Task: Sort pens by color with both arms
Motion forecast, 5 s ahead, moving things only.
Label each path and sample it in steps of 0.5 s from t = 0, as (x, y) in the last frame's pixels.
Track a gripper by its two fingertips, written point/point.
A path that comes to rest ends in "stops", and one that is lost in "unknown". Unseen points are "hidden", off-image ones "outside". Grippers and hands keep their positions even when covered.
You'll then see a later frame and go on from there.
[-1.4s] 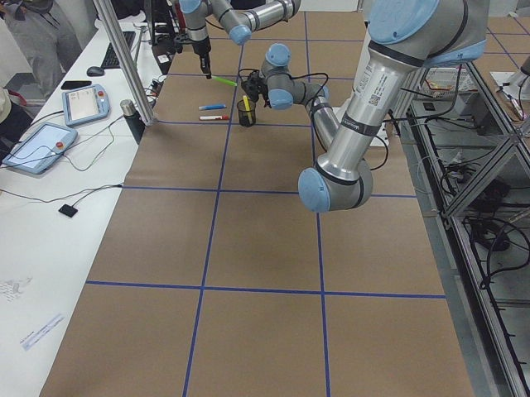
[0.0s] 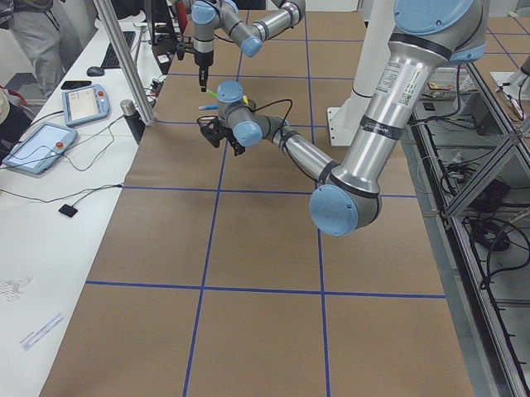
green marker pen: (218, 97) hidden hidden hidden hidden (209, 121) stops
robot's left gripper: (236, 154)/(222, 140) (233, 158)/(219, 144) (233, 156)/(217, 143) (232, 150)/(215, 138) (232, 145)/(212, 137) (231, 131)/(209, 128) (243, 105)/(223, 104) (255, 94)/(236, 93) (250, 96)/(232, 93) (253, 99)/(236, 97) (255, 100)/(240, 98)
robot's right gripper: (204, 92)/(204, 90) (202, 97)/(203, 95) (201, 97)/(201, 95) (200, 99)/(201, 96) (199, 99)/(200, 93) (201, 81)/(203, 74) (214, 63)/(218, 53) (219, 38)/(222, 30) (226, 17)/(228, 9) (229, 8)/outside (245, 5)/outside

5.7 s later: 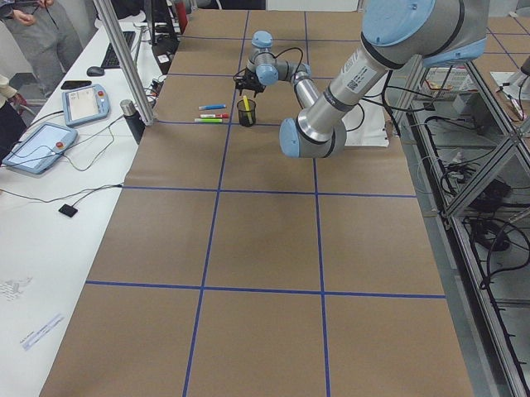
yellow marker pen: (248, 108) (247, 108) (247, 108) (245, 108) (243, 104) (244, 97) (233, 91) (222, 85) (211, 90) (200, 102) (197, 116)
robot's left gripper: (254, 97)/(241, 95) (251, 98)/(238, 96) (247, 100)/(236, 98) (245, 100)/(238, 99) (244, 99)/(240, 98) (246, 89)/(243, 88) (241, 73)/(237, 72) (231, 73)/(228, 70) (221, 84)/(219, 81) (210, 100)/(209, 96) (208, 117)/(208, 113)

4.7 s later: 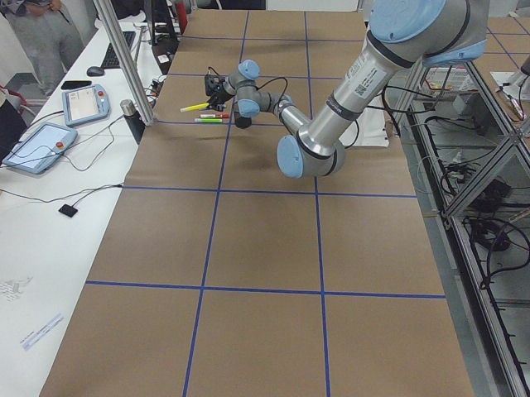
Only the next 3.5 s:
yellow marker pen: (195, 108) (199, 121) (202, 134) stops
robot's left gripper: (208, 108)/(208, 104) (208, 118)/(208, 115) (208, 123)/(208, 108) (211, 120)/(213, 103) (221, 123)/(224, 107) (216, 156)/(221, 138) (219, 195)/(224, 174) (231, 232)/(237, 208)

